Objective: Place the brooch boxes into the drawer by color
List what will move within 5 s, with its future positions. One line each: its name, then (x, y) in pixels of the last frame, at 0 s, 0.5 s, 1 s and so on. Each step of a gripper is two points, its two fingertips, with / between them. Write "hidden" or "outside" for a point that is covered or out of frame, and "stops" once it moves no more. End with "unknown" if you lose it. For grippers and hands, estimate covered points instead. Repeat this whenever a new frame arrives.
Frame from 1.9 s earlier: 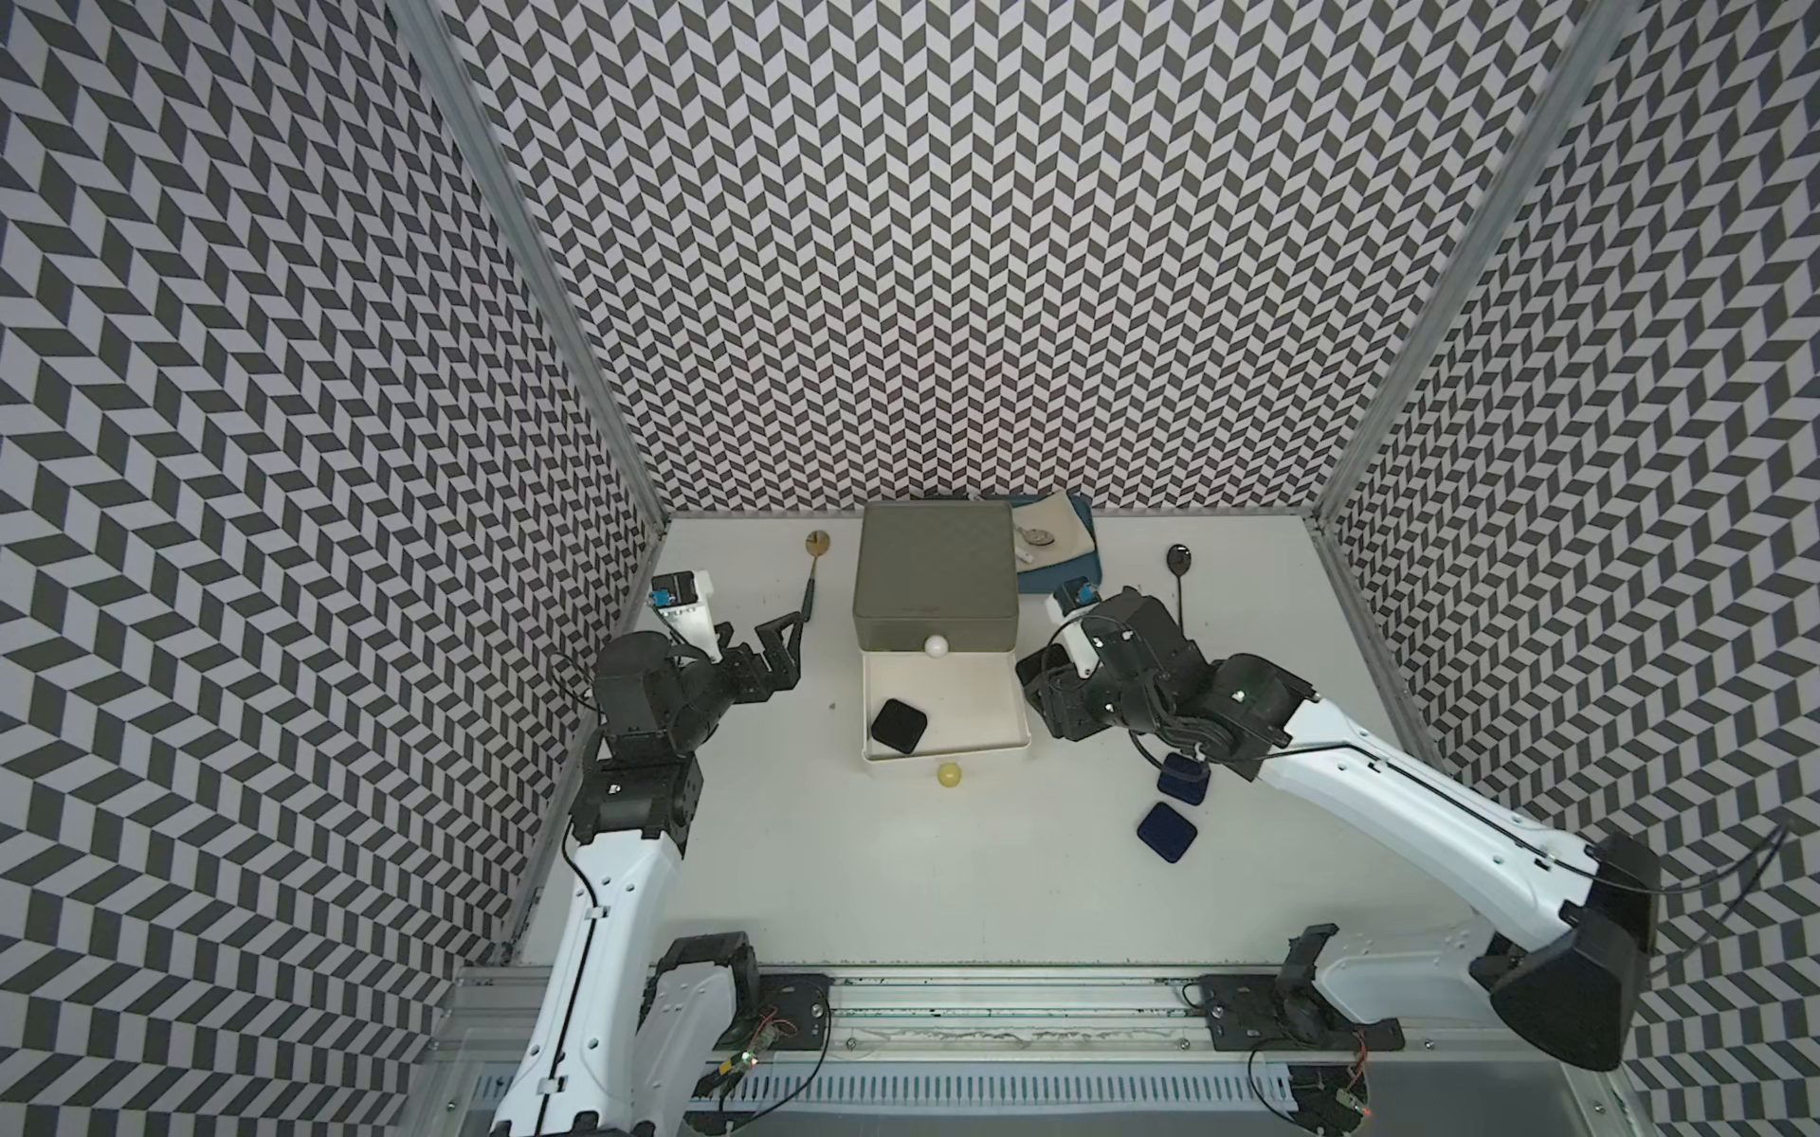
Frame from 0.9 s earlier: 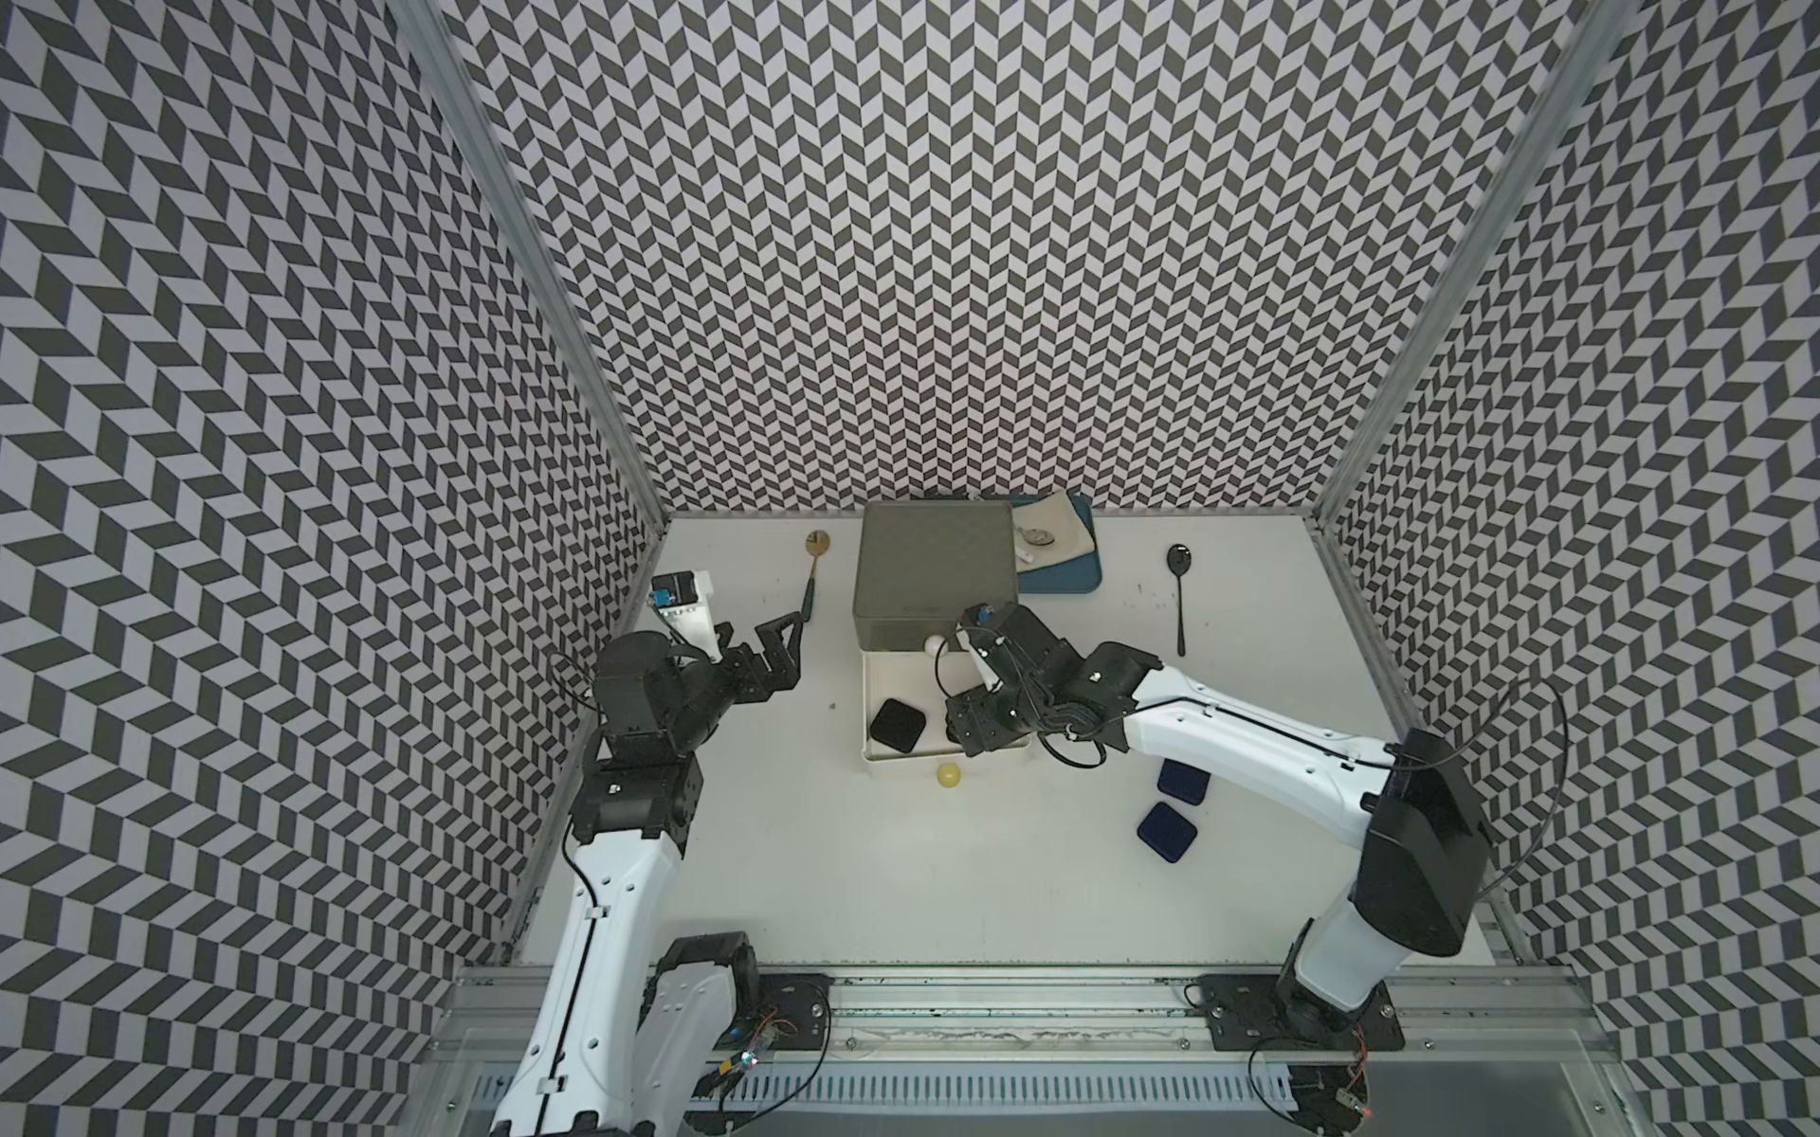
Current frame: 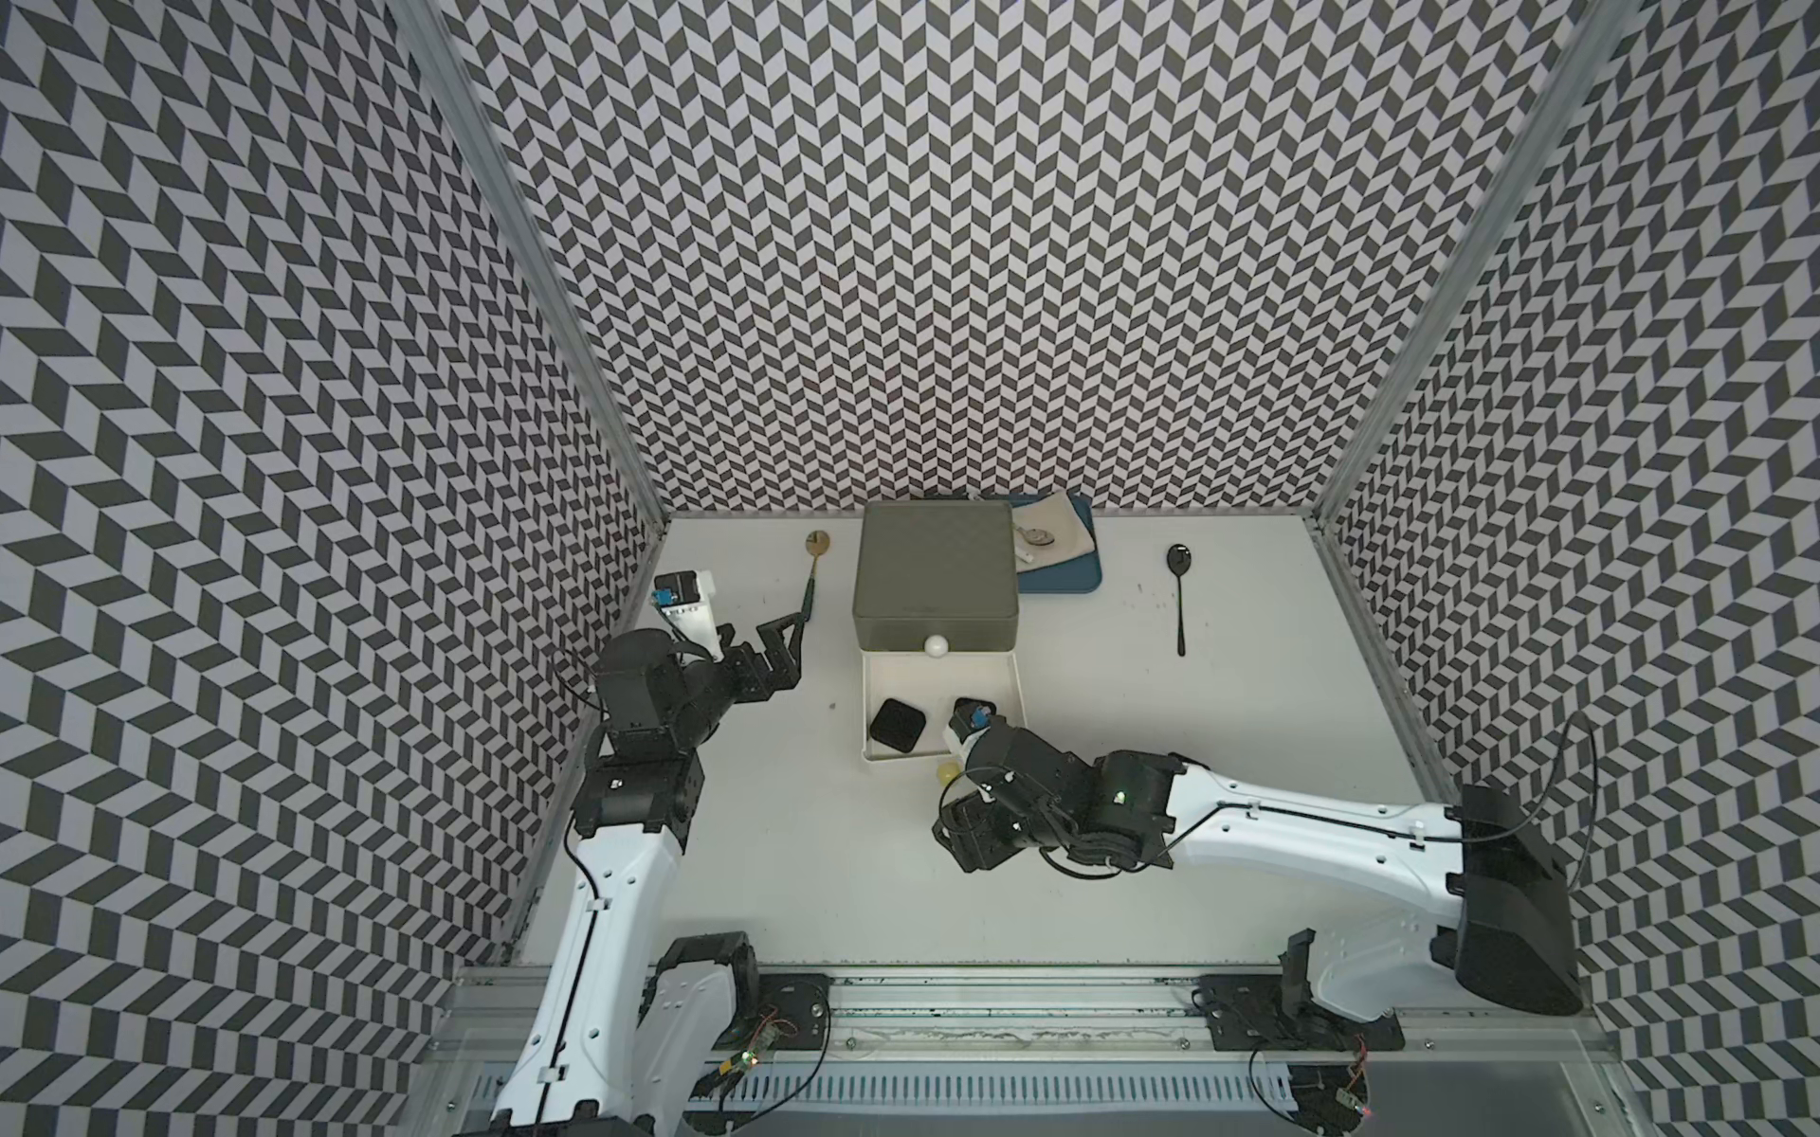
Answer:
black brooch box: (973, 719) (973, 719) (973, 719) (966, 696) (964, 677) hidden hidden hidden hidden hidden hidden
black brooch box: (899, 725) (899, 725) (899, 725) (893, 699) (893, 679) hidden hidden hidden hidden hidden hidden
white drawer: (944, 708) (944, 708) (944, 708) (937, 695) (937, 679) (940, 667) stops
robot's left gripper: (734, 627)/(801, 618) (733, 627)/(801, 618) (733, 627)/(801, 618) (732, 628)/(800, 620) (732, 630)/(800, 621) (736, 633)/(803, 623) (737, 638)/(803, 626) (789, 696)/(843, 679) (863, 773)/(921, 773) (903, 724)/(958, 725) (911, 711)/(957, 710)
robot's right gripper: (936, 831)/(981, 807) (948, 795)/(987, 783) (924, 781)/(963, 771) (914, 757)/(951, 750) (916, 725)/(953, 722) (934, 670)/(970, 667) (967, 682)/(1009, 675) (1004, 711)/(1057, 709) (1128, 630)/(1178, 648) (1184, 628)/(1245, 649) (1200, 624)/(1264, 646)

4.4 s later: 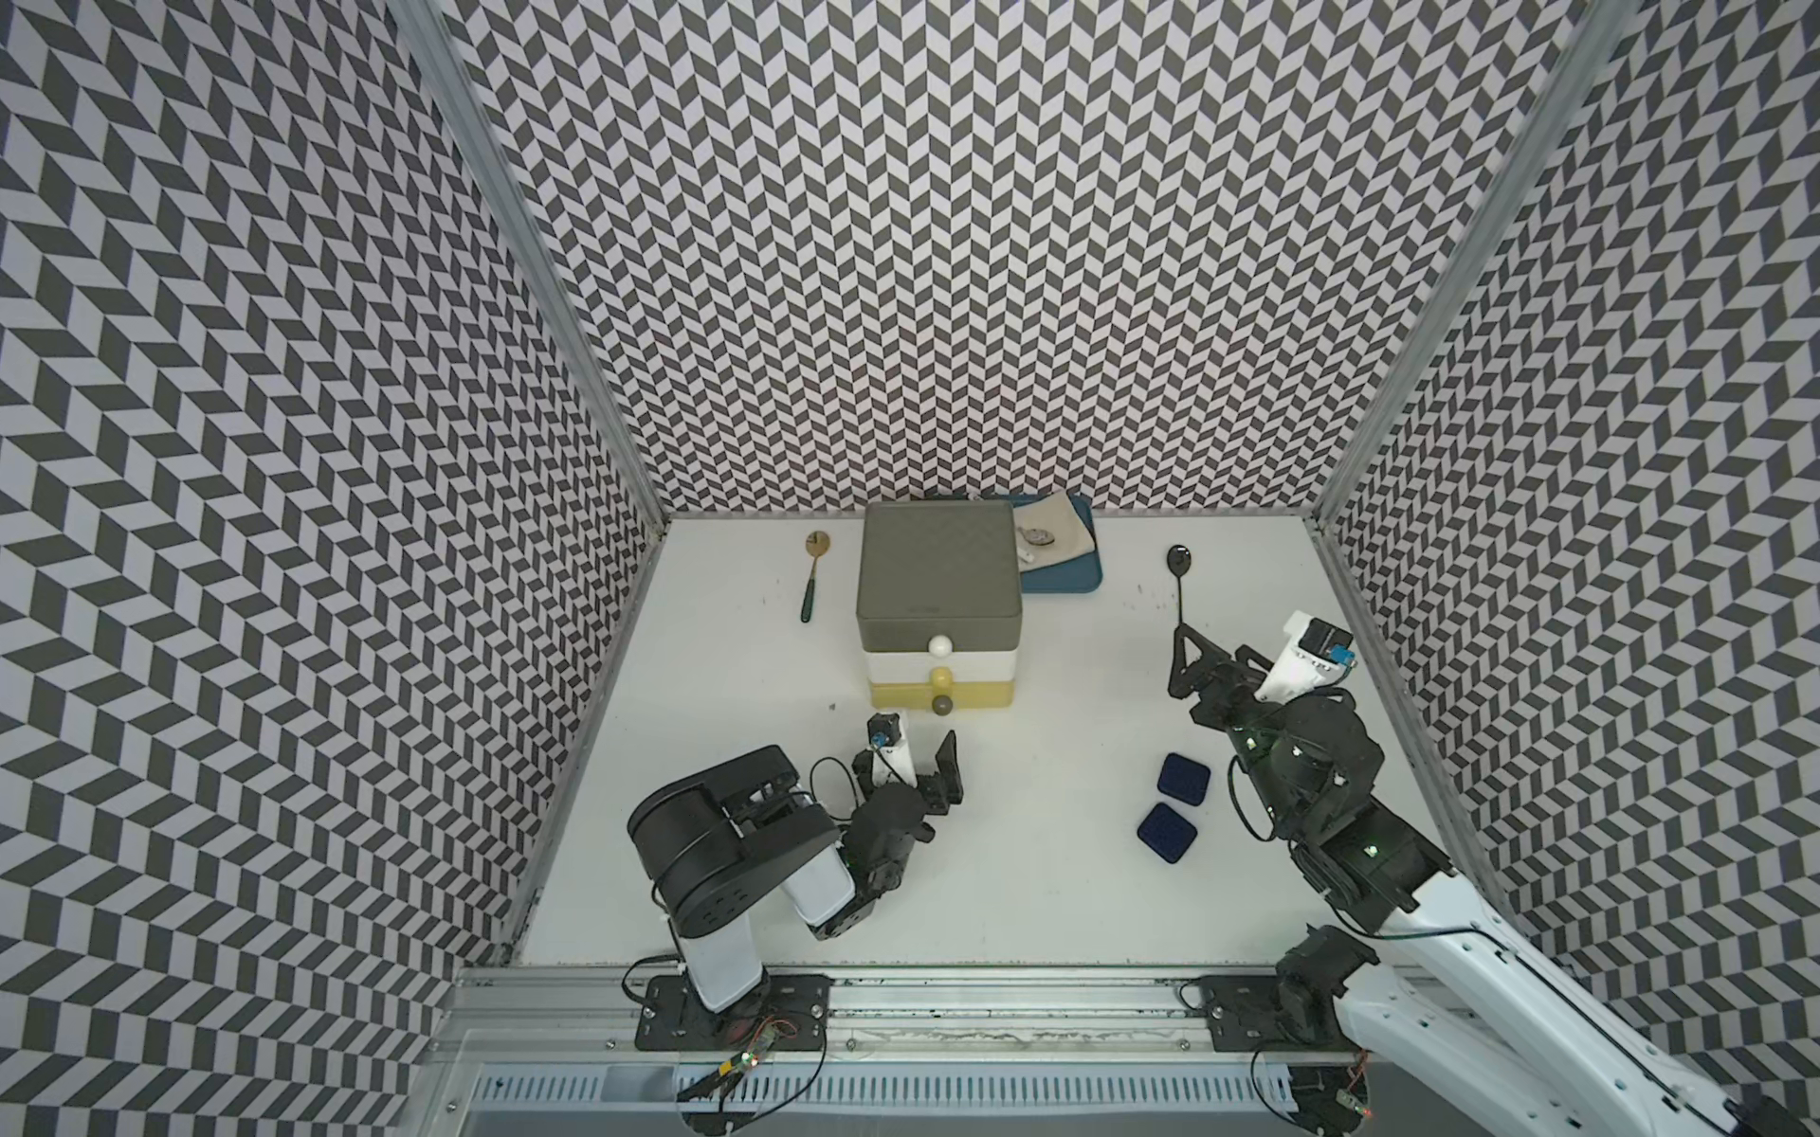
yellow drawer: (941, 691) (941, 691) (941, 691) (941, 691) (941, 693) (941, 714) (941, 736) stops
robot's left gripper: (896, 733)/(954, 735) (910, 713)/(960, 713) (918, 703)/(955, 702) (932, 702)/(953, 702) (931, 708)/(950, 708) (937, 753)/(957, 755) (932, 793)/(953, 796) (914, 799)/(982, 813) (916, 737)/(989, 758) (845, 624)/(914, 630) (822, 629)/(889, 633)
robot's right gripper: (1180, 627)/(1238, 648) (1199, 624)/(1263, 646) (1204, 625)/(1269, 646) (1210, 629)/(1274, 651) (1210, 630)/(1274, 651) (1202, 632)/(1263, 652) (1190, 642)/(1250, 661) (1168, 677)/(1237, 702) (1161, 728)/(1232, 752) (1155, 762)/(1213, 782) (1163, 769)/(1203, 783)

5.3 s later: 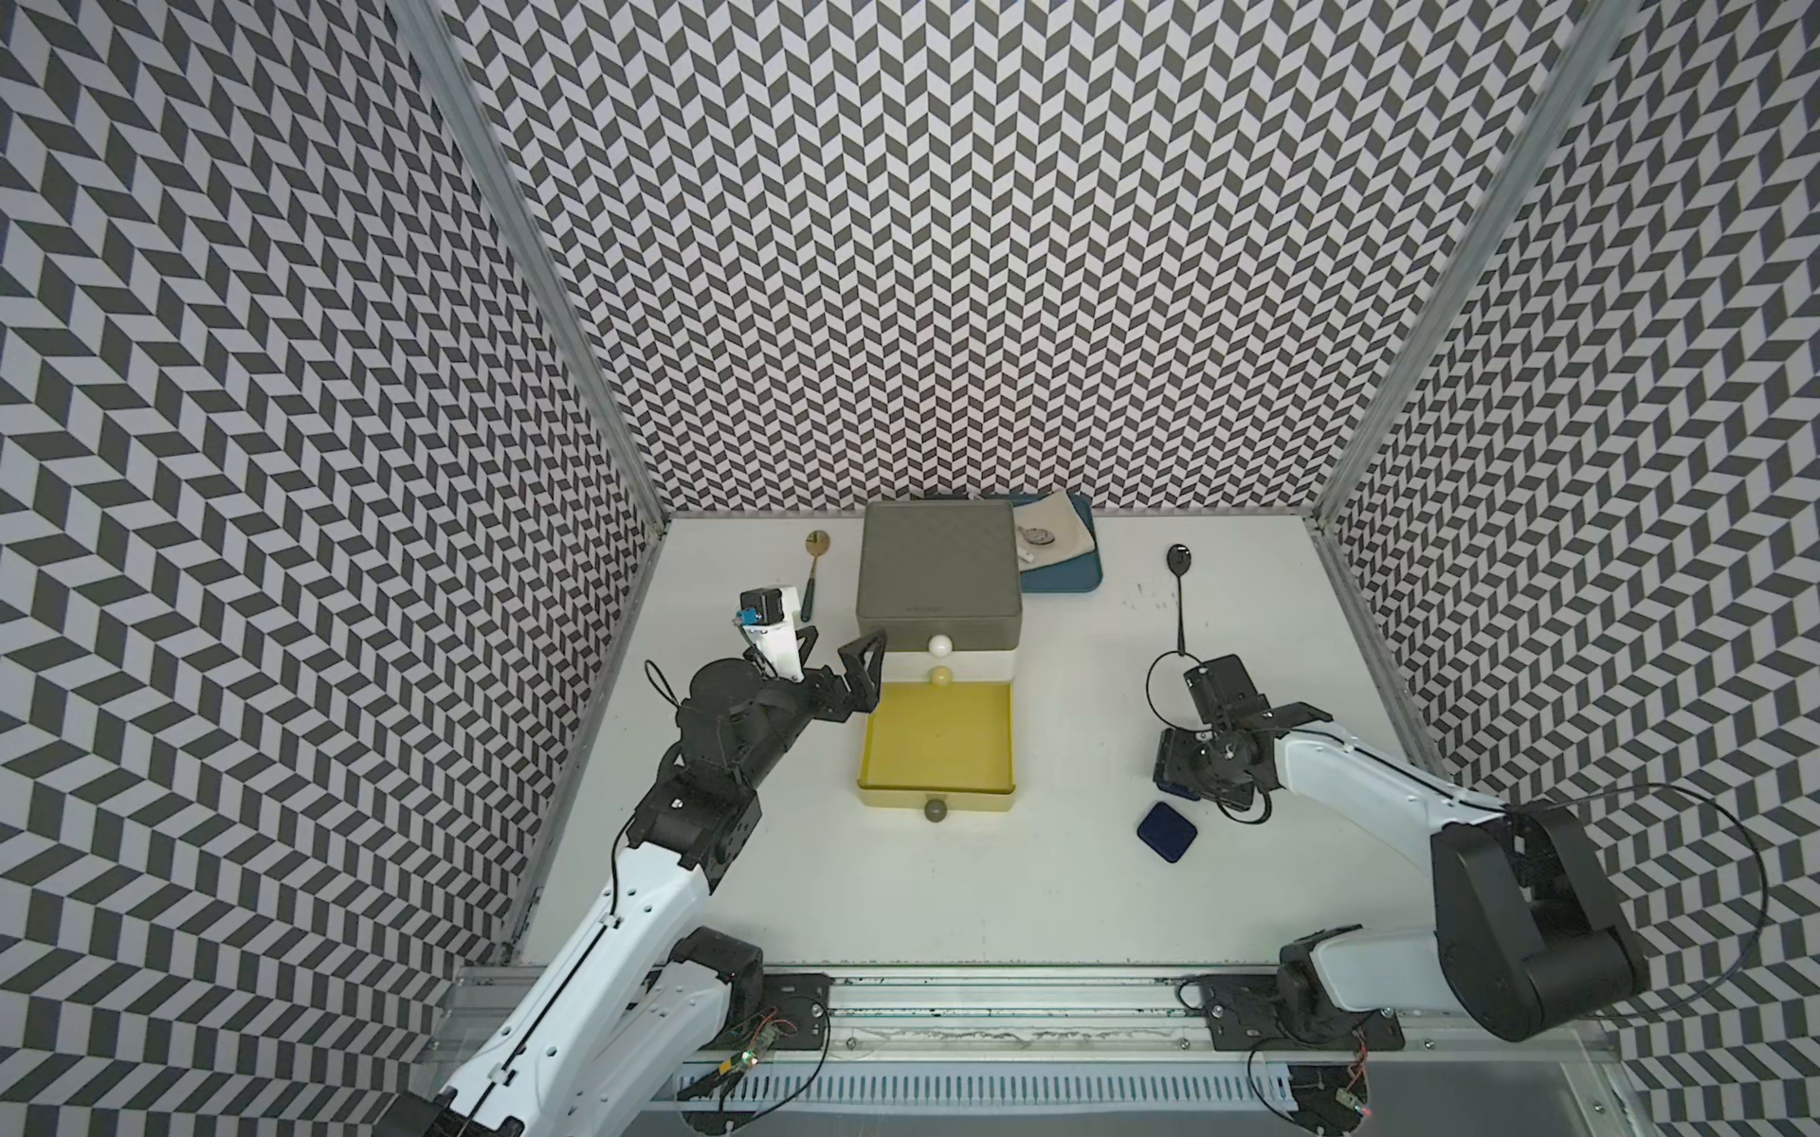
navy brooch box: (1180, 776) (1174, 765) (995, 713) (986, 740) (978, 761) stops
navy brooch box: (1166, 833) (1166, 833) (1166, 833) (1166, 833) (1166, 833) (1166, 833) (1165, 833) (1162, 833) (1156, 828) (1121, 800) (984, 765)
robot's left gripper: (816, 630)/(884, 633) (809, 628)/(876, 632) (771, 632)/(836, 625) stops
robot's right gripper: (1157, 770)/(1208, 788) (1151, 763)/(1190, 774) (980, 707)/(1019, 704) (959, 733)/(1006, 729) (983, 719)/(1039, 716) (1116, 780)/(1193, 787) (1132, 815)/(1209, 827) (1127, 823)/(1204, 835) (1133, 835)/(1189, 845) (1109, 784)/(1161, 791) (948, 755)/(998, 746)

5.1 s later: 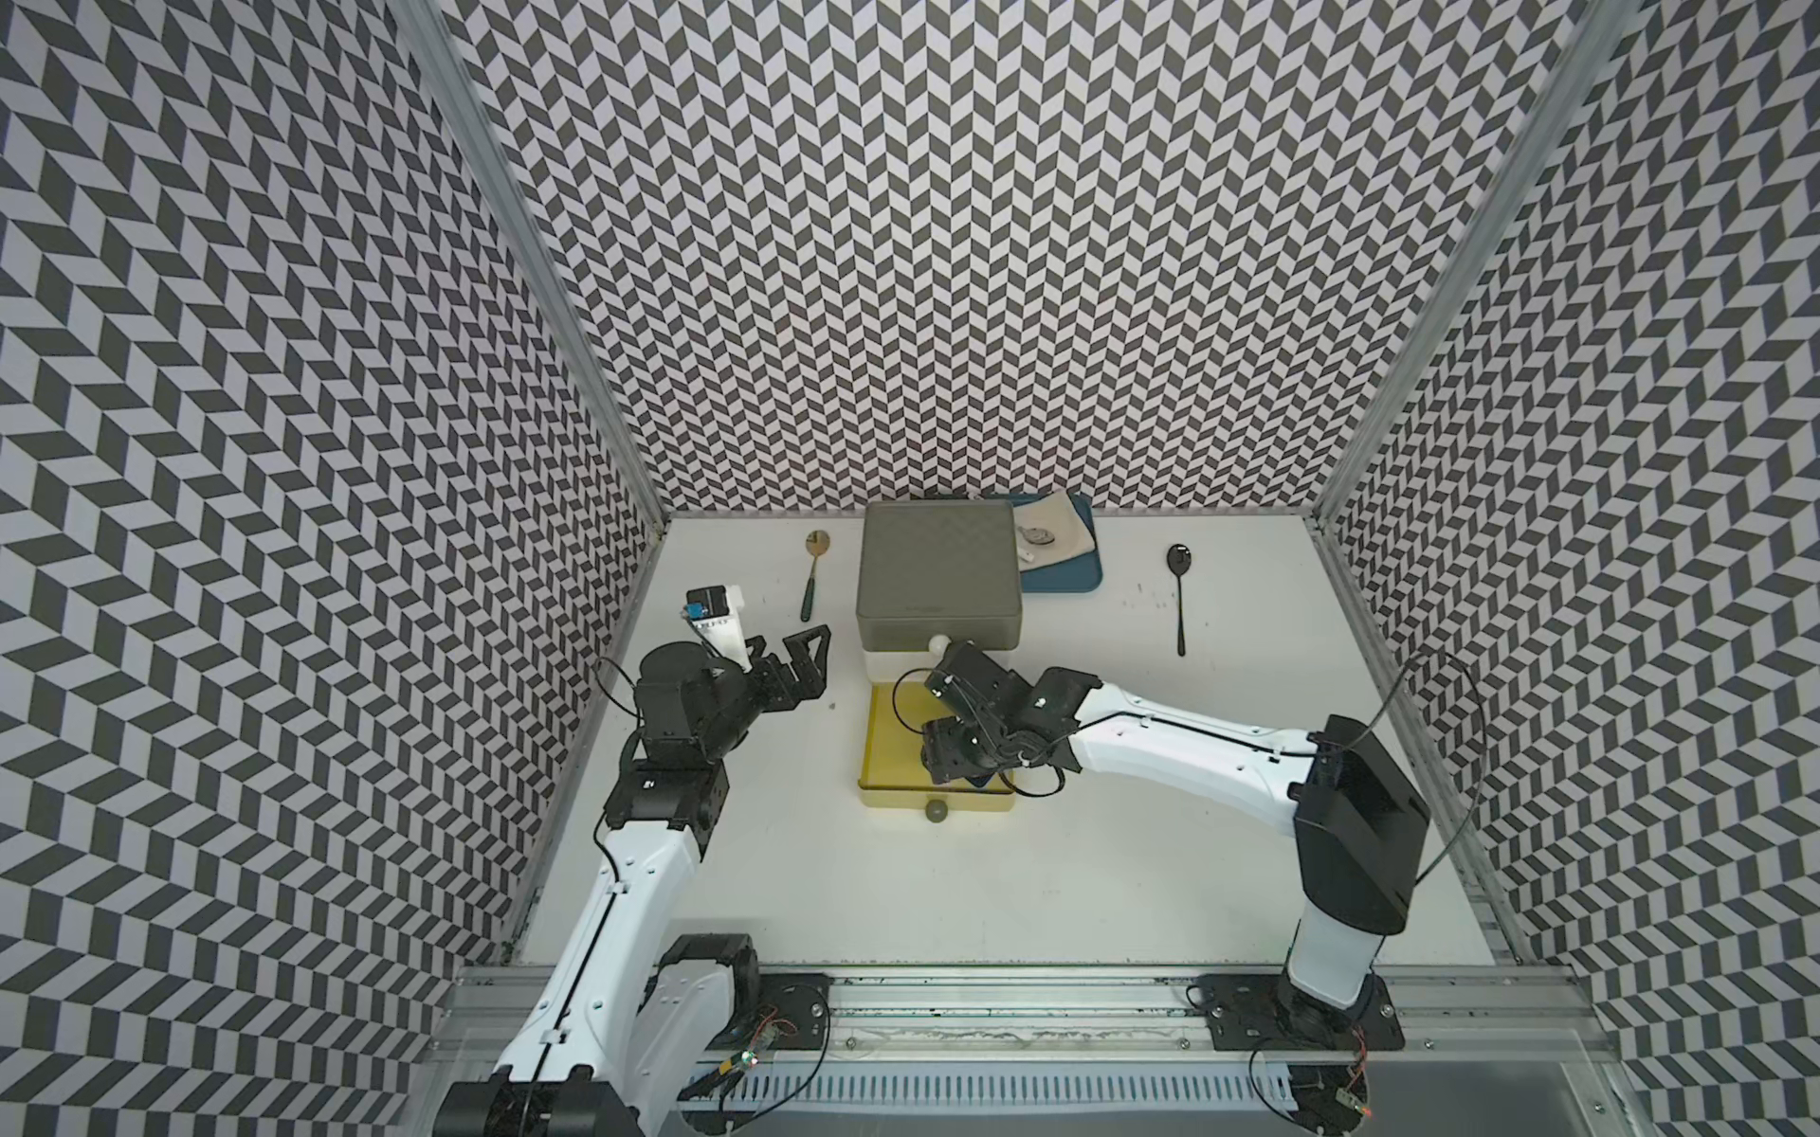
navy brooch box: (978, 759) (978, 759) (978, 759) hidden (978, 759) (979, 755) (980, 731) (978, 711) stops
navy brooch box: (947, 756) (929, 761) (919, 765) hidden (927, 767) (929, 764) (932, 742) (930, 722) stops
robot's right gripper: (927, 756)/(976, 746) (895, 766)/(946, 753) (895, 765)/(955, 749) (926, 834)/(939, 828) (947, 812)/(953, 810) (963, 810)/(969, 809) (969, 771)/(975, 770) (950, 740)/(956, 739) (1065, 720)/(1080, 722) (1026, 778)/(1027, 778) (997, 760)/(999, 760)

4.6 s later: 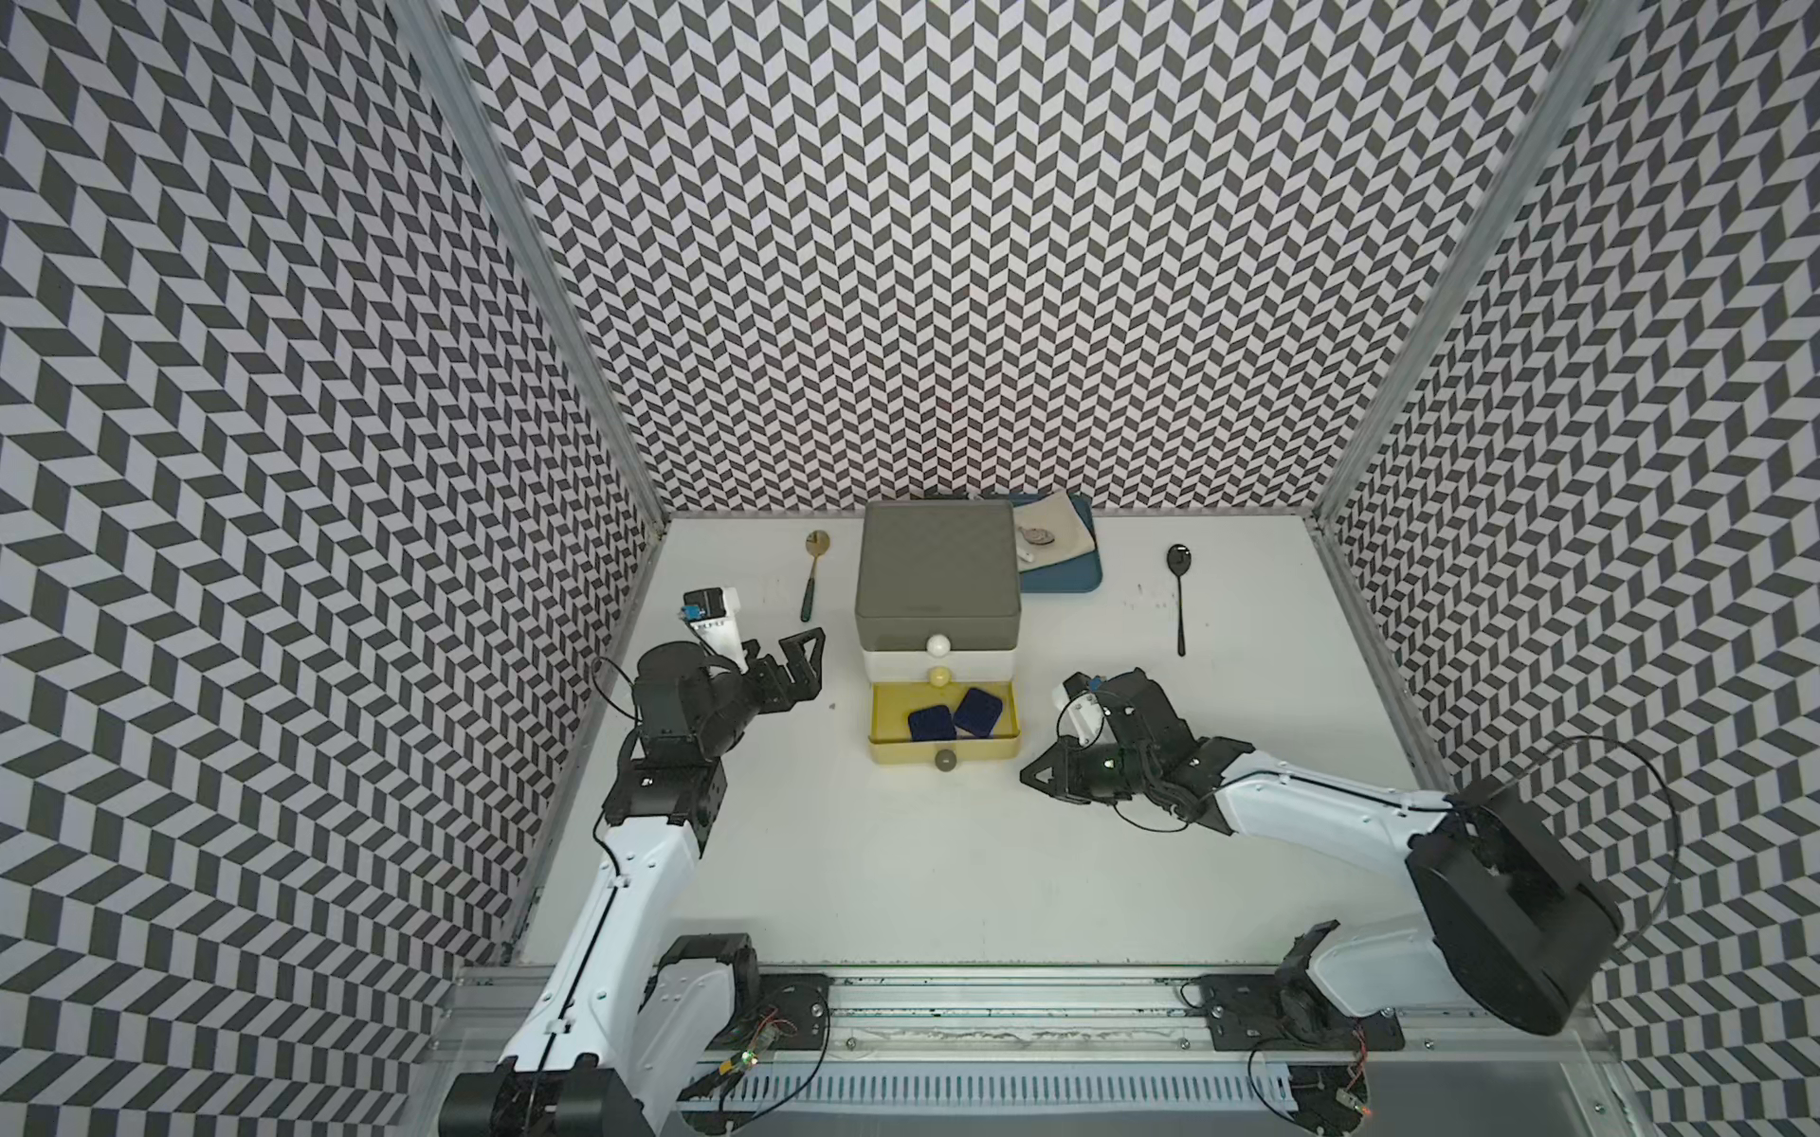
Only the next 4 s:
robot's left gripper: (758, 643)/(821, 633) (757, 643)/(820, 633) (758, 645)/(821, 635) (755, 647)/(819, 636) (734, 637)/(799, 618) (703, 668)/(773, 648) stops
robot's right gripper: (1021, 778)/(1022, 779) (991, 752)/(992, 753) (994, 720)/(995, 721) (988, 697)/(990, 697) (1013, 678)/(1067, 677) (1189, 616)/(1266, 632) (1237, 651)/(1310, 669) (1211, 638)/(1283, 642) (1195, 638)/(1267, 635)

